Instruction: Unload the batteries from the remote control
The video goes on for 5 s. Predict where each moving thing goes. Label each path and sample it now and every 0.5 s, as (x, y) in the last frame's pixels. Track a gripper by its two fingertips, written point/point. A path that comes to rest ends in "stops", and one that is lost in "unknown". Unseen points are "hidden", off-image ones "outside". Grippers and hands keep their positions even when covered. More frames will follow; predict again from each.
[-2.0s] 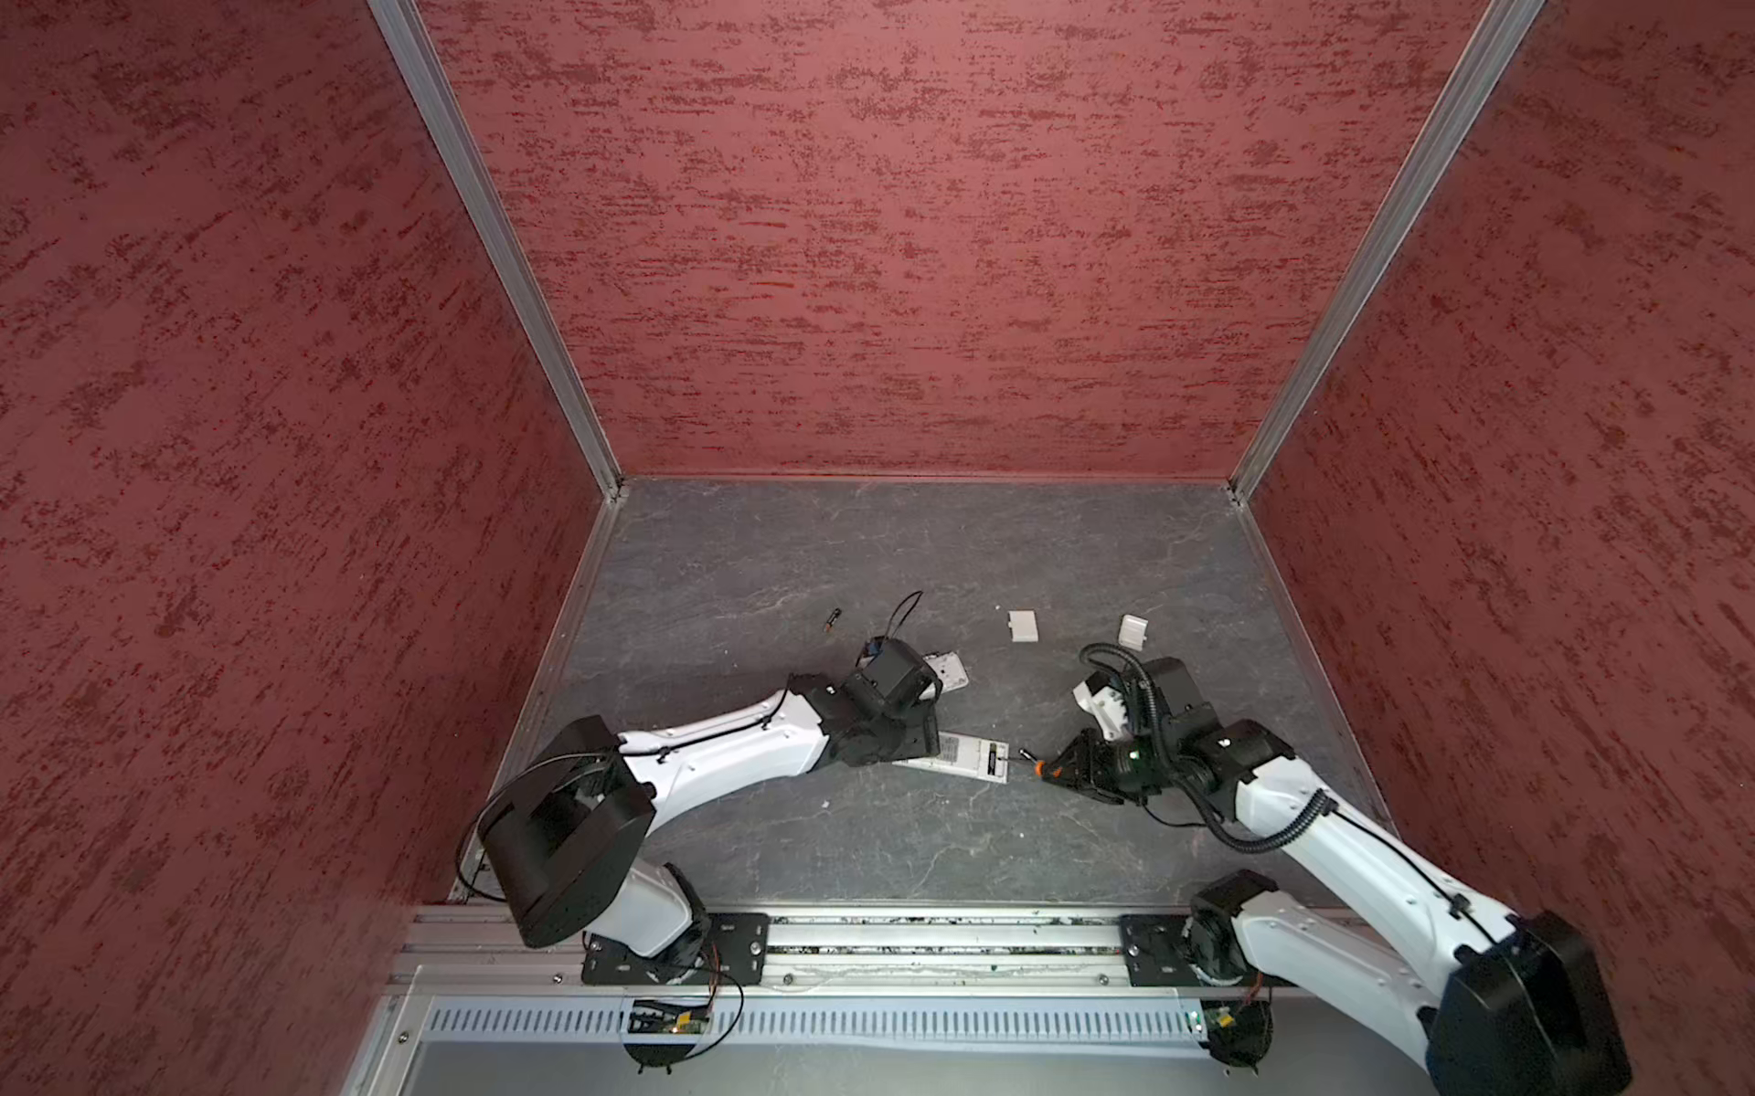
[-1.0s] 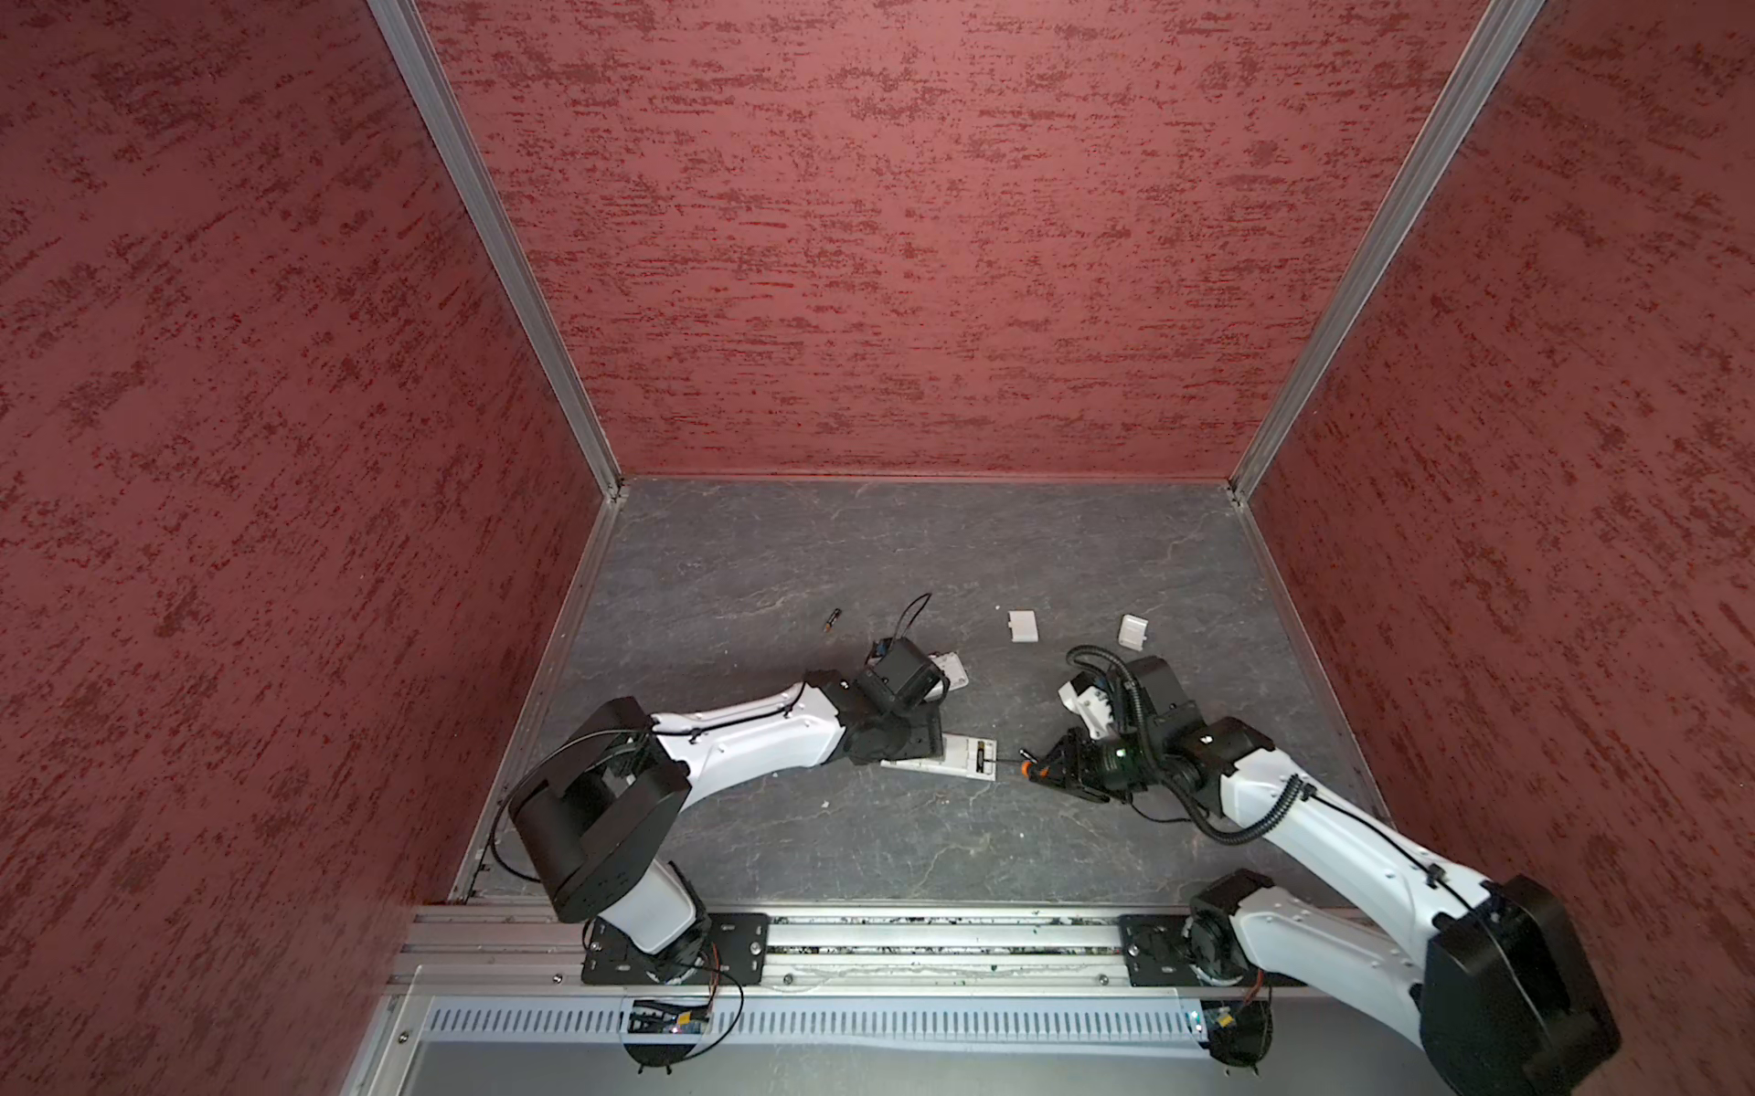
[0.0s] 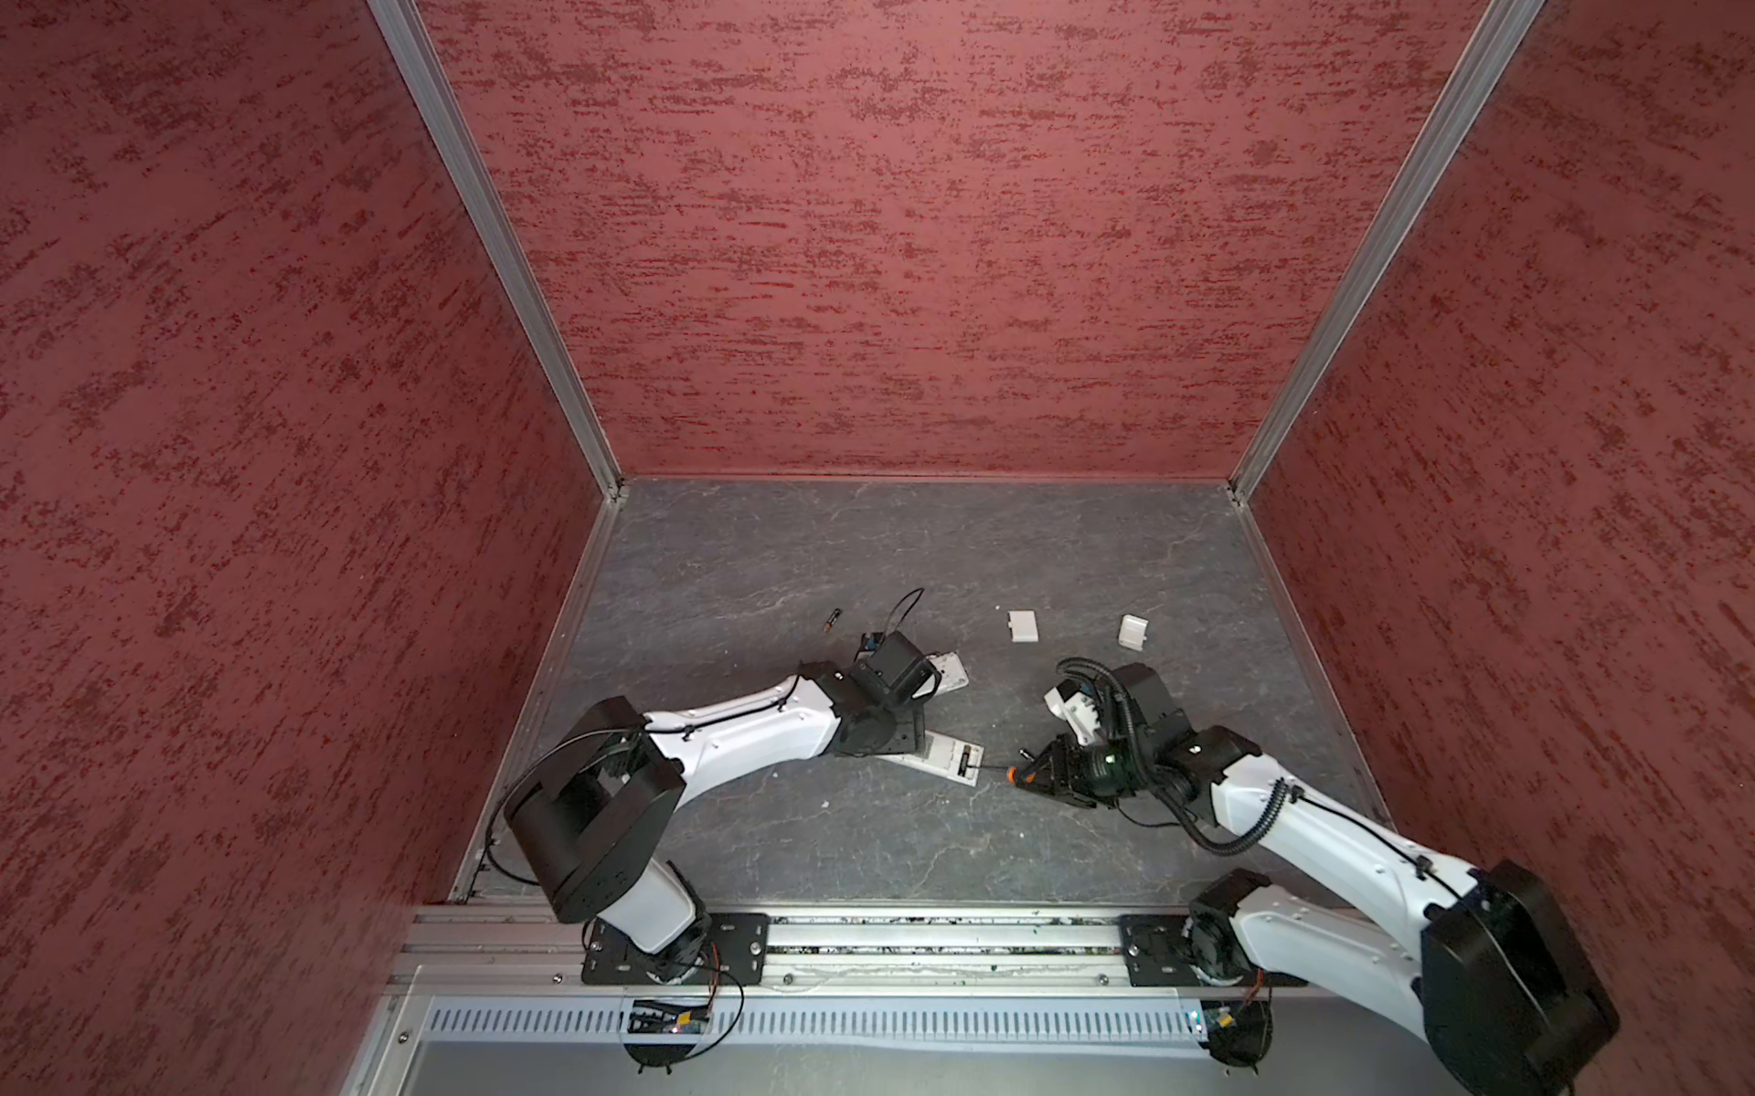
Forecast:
orange and black screwdriver: (1017, 775) (1016, 777) (1014, 778) (1013, 778) (1012, 778) (1011, 776) (1010, 774) (1010, 768) (1015, 747) (1020, 726) (1026, 690)
small dark battery: (962, 759) (962, 759) (962, 759) (962, 759) (962, 759) (962, 757) (962, 755) (965, 750) (977, 734) (990, 718) (990, 718)
robot's left gripper: (865, 733)/(915, 731) (872, 736)/(918, 738) (872, 735)/(917, 737) (872, 735)/(917, 737) (872, 735)/(917, 737) (872, 735)/(917, 737) (872, 735)/(916, 737) (872, 735)/(915, 737) (872, 735)/(915, 736) (863, 729)/(911, 728) (840, 692)/(894, 683)
robot's right gripper: (1016, 784)/(1024, 787) (1014, 785)/(1022, 788) (1012, 787)/(1020, 790) (1012, 787)/(1019, 790) (1010, 789)/(1018, 793) (1007, 790)/(1015, 793) (1008, 786)/(1016, 790) (1009, 775)/(1016, 778) (1014, 754)/(1021, 757) (1019, 734)/(1027, 737) (1022, 700)/(1030, 703)

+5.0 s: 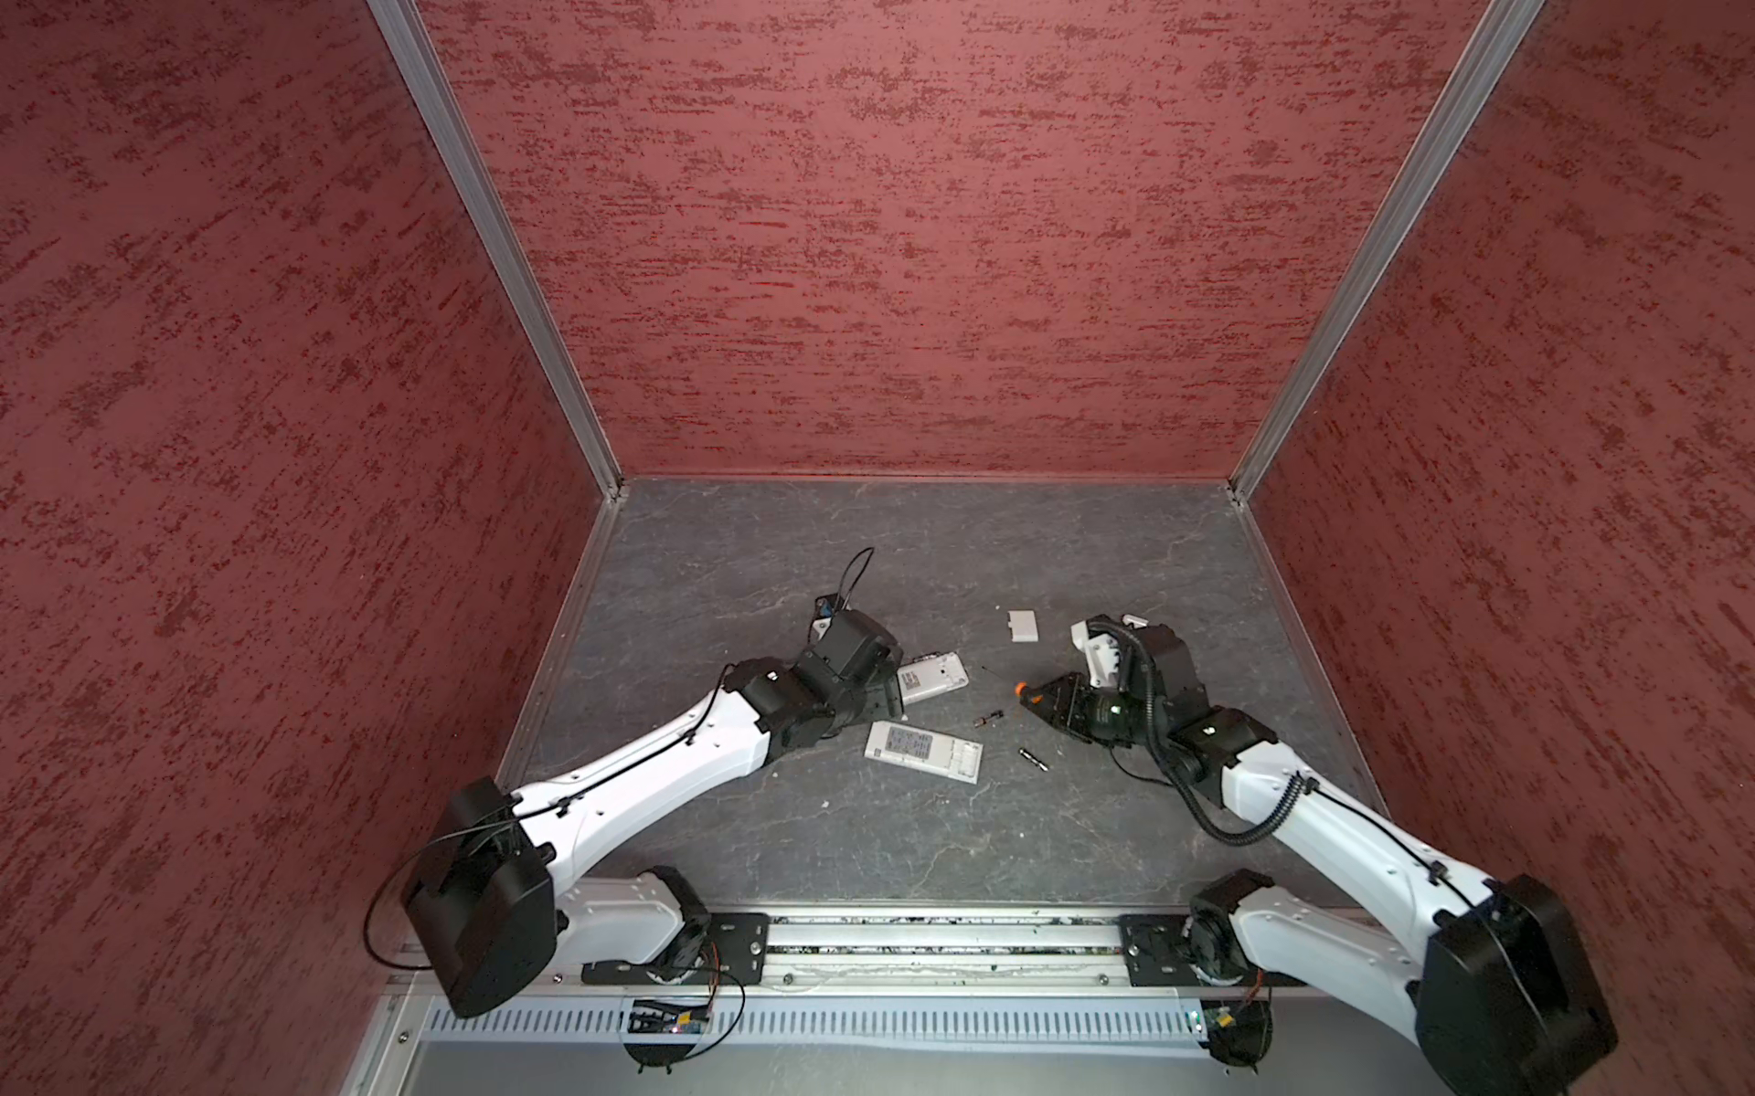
orange and black screwdriver: (1026, 690) (1034, 669) (1023, 649) (1009, 655) (1006, 658) (1006, 662) (1006, 668) (1009, 681) (1007, 696) stops
robot's left gripper: (840, 692)/(894, 683) (810, 653)/(880, 642) (782, 624)/(856, 616) (764, 620)/(838, 608) (750, 635)/(822, 619) (751, 636)/(822, 620) (745, 641)/(817, 626) (741, 642)/(813, 626) (736, 642)/(808, 625) (728, 626)/(803, 612) (743, 598)/(817, 595)
robot's right gripper: (1022, 700)/(1030, 703) (1032, 675)/(1040, 679) (1021, 655)/(1029, 659) (1007, 661)/(1015, 664) (1002, 663)/(1009, 666) (1003, 667)/(1009, 670) (1002, 671)/(1010, 675) (1002, 682)/(1013, 687) (1001, 683)/(1014, 688) (1005, 655)/(1048, 665) (1089, 611)/(1146, 617)

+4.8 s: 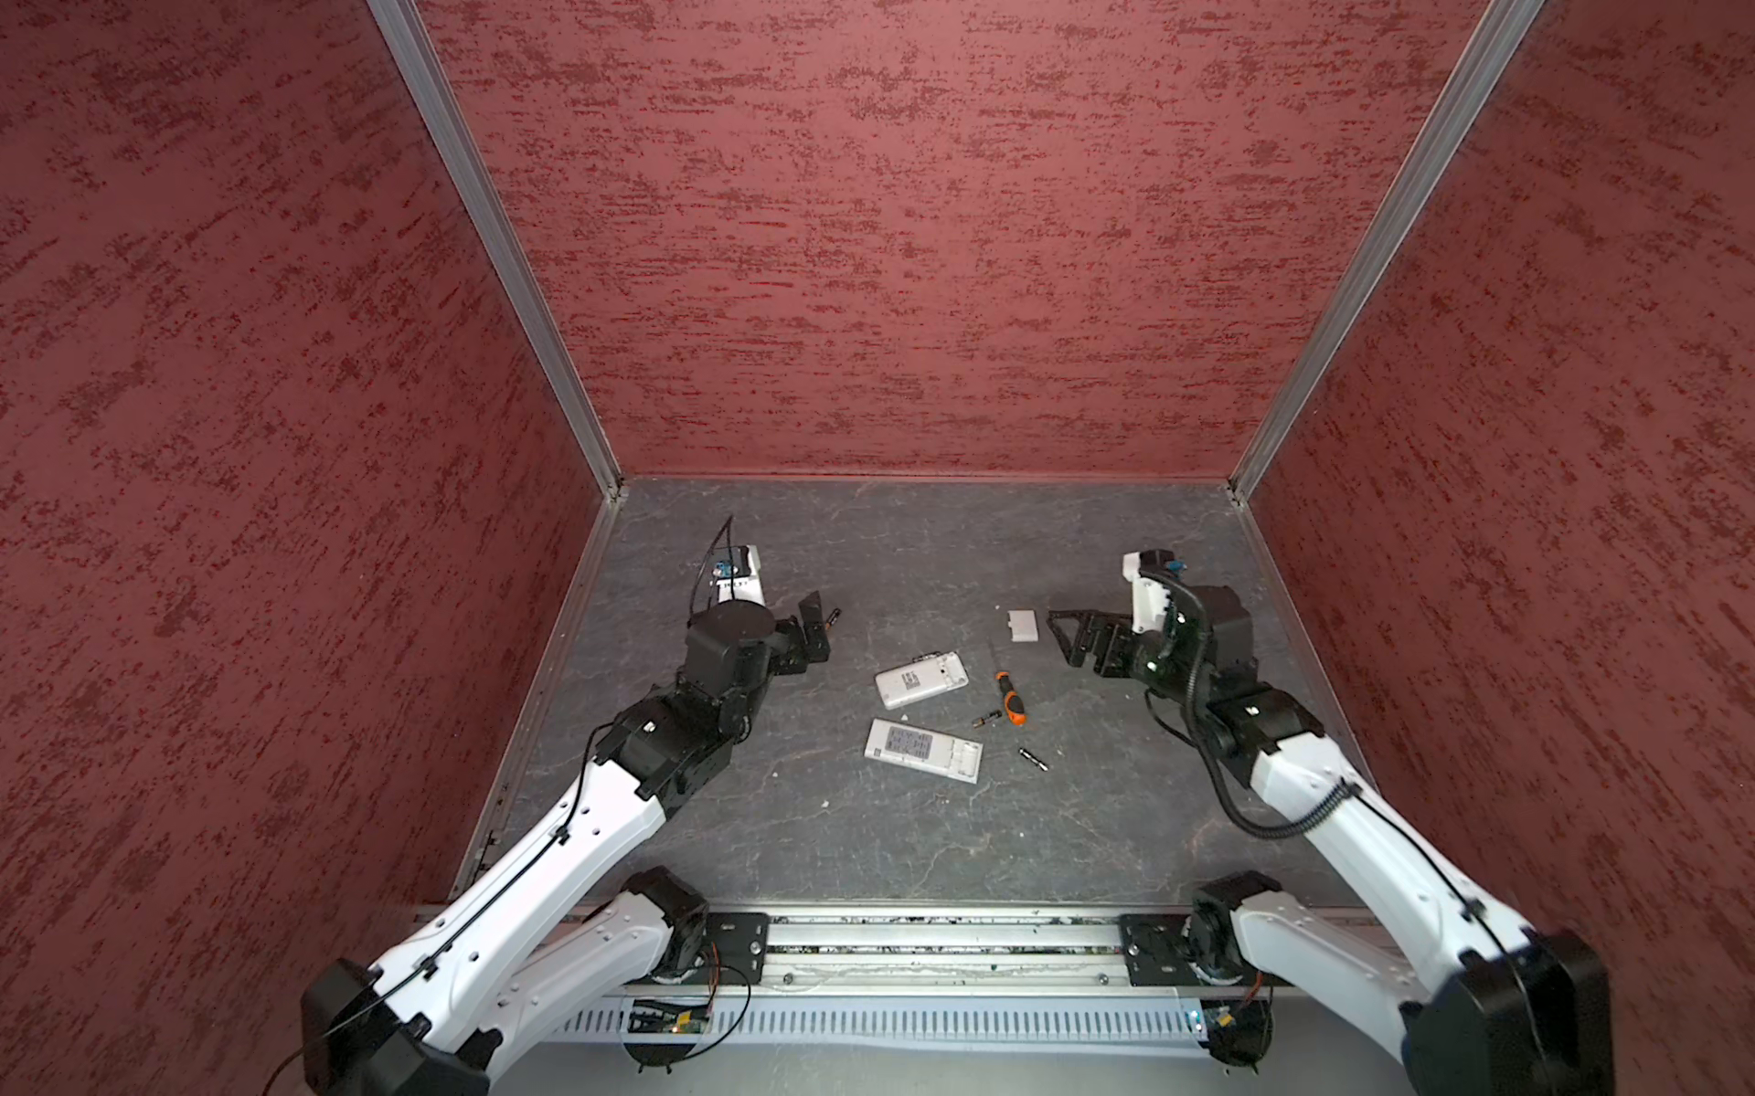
robot's left gripper: (740, 603)/(815, 597) (711, 591)/(785, 582) (658, 632)/(728, 616) (661, 623)/(727, 609) (679, 616)/(742, 609) stops
robot's right gripper: (1049, 618)/(1101, 622) (1113, 629)/(1174, 641) (1123, 626)/(1186, 640) (1128, 637)/(1195, 649) (1147, 639)/(1222, 653) (1154, 647)/(1228, 664) (1169, 640)/(1241, 663) (1181, 616)/(1250, 642) (1167, 612)/(1235, 633) stops

